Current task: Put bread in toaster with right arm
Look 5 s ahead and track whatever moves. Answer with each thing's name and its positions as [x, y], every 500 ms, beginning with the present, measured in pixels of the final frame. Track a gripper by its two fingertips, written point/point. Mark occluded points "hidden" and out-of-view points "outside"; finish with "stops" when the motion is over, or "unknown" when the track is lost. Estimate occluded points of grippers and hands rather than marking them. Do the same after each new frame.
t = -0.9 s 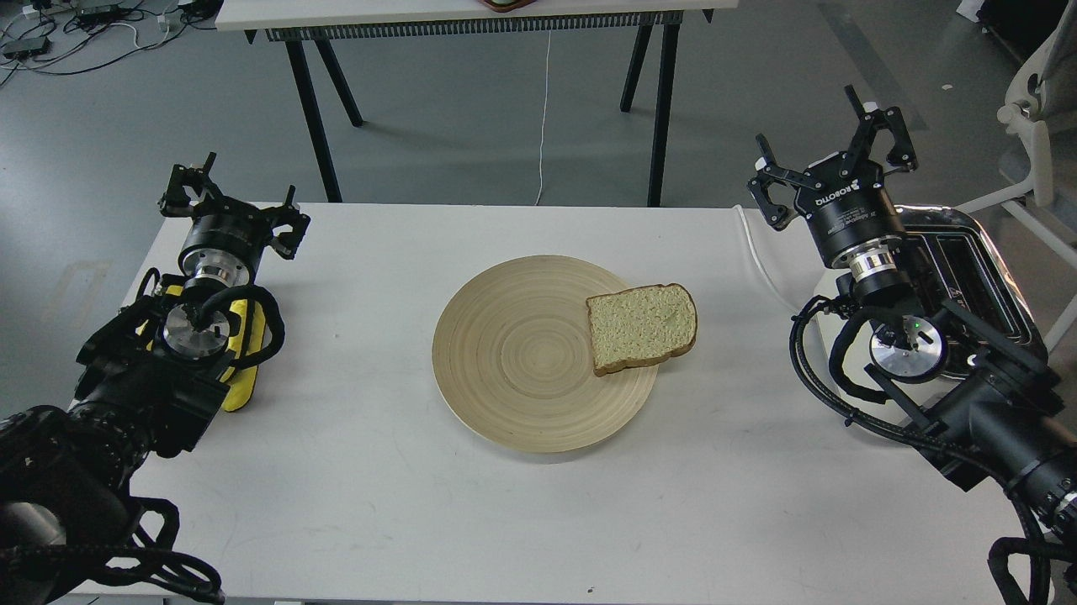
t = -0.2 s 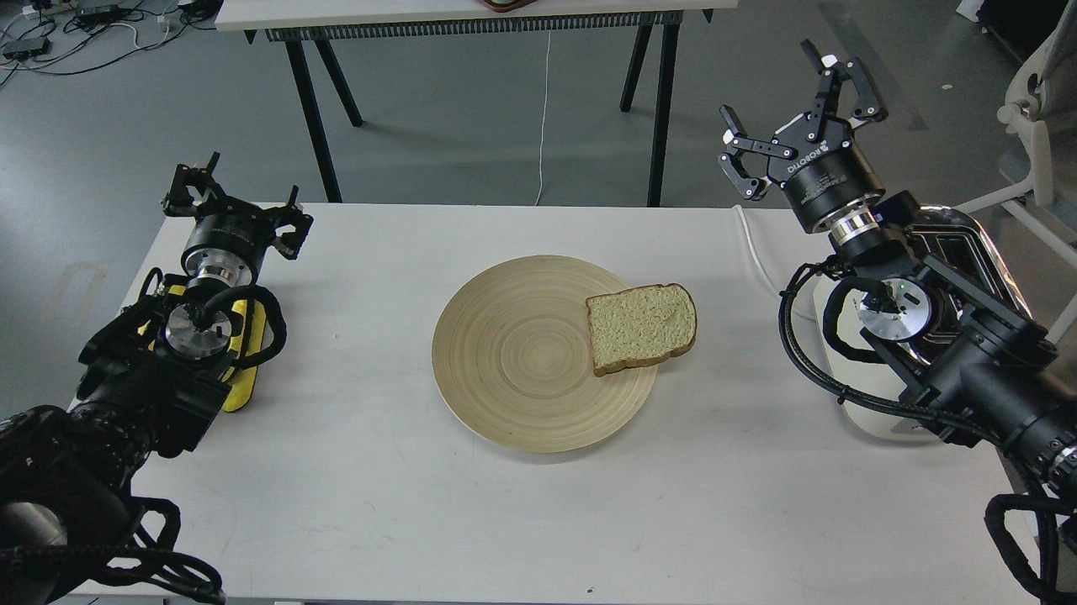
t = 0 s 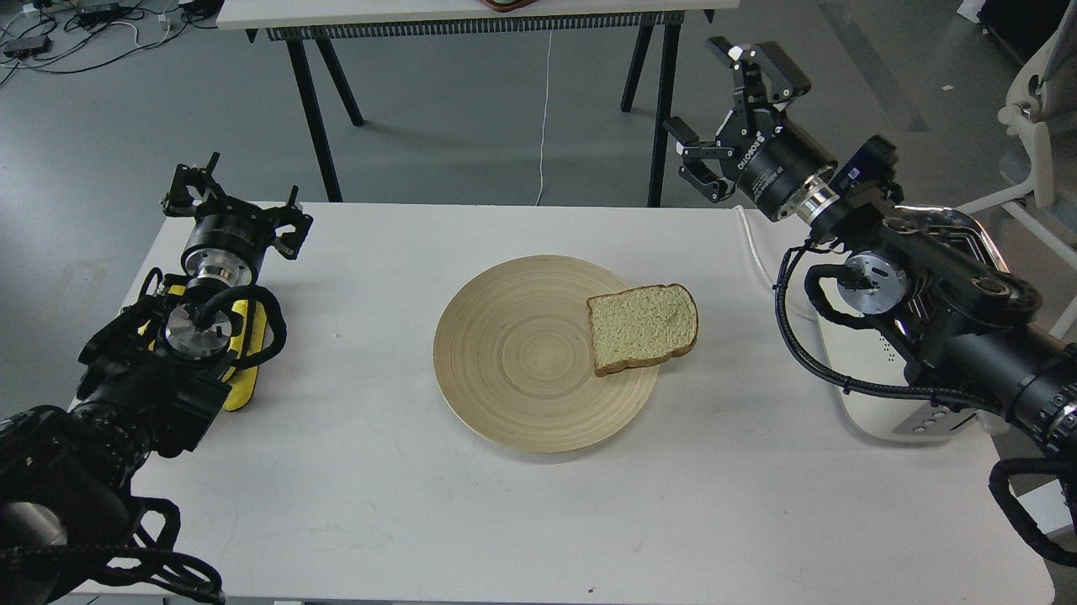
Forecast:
slice of bread: [641, 328] [641, 328] [641, 328] [641, 328] [641, 328] [641, 328] [638, 326] [649, 277] [793, 116] [998, 100] [1047, 198]
robot's right gripper: [703, 49]/[668, 121] [689, 148]/[716, 195] [705, 213]/[729, 258] [711, 249]/[736, 292] [690, 284]/[715, 325] [684, 303]/[696, 322] [691, 312]/[693, 315] [701, 271]/[701, 271] [824, 100]/[824, 101] outside outside

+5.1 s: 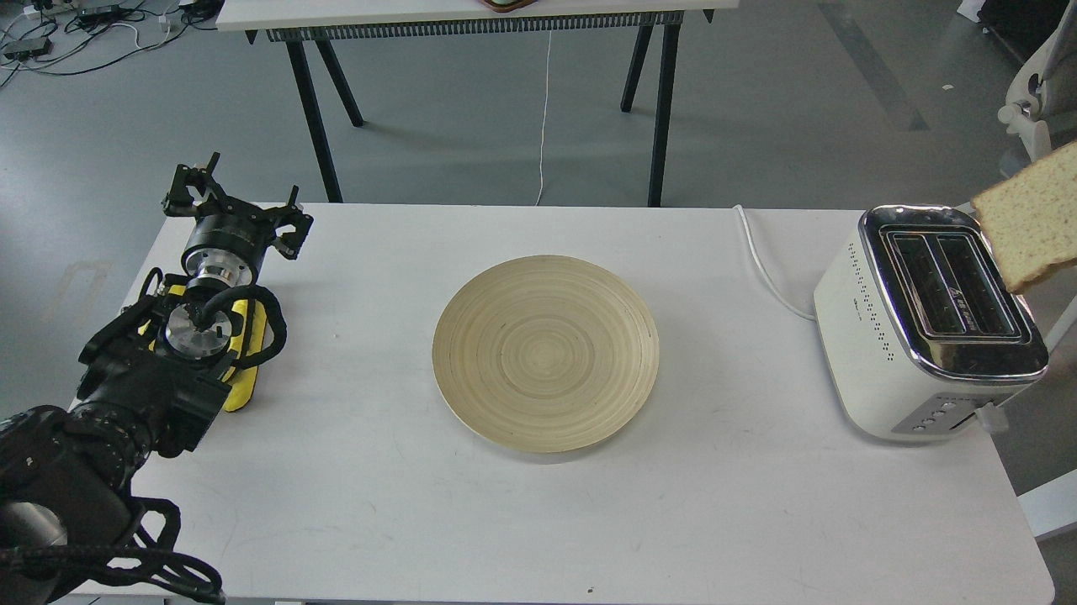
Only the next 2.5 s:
slice of bread: [1050, 213] [1007, 232] [988, 245] [978, 262] [937, 286] [937, 286]
robot's right gripper: outside outside [1069, 200]/[1069, 200] [1047, 223]/[1048, 224] [994, 208]/[1047, 245] [932, 56]/[924, 135]

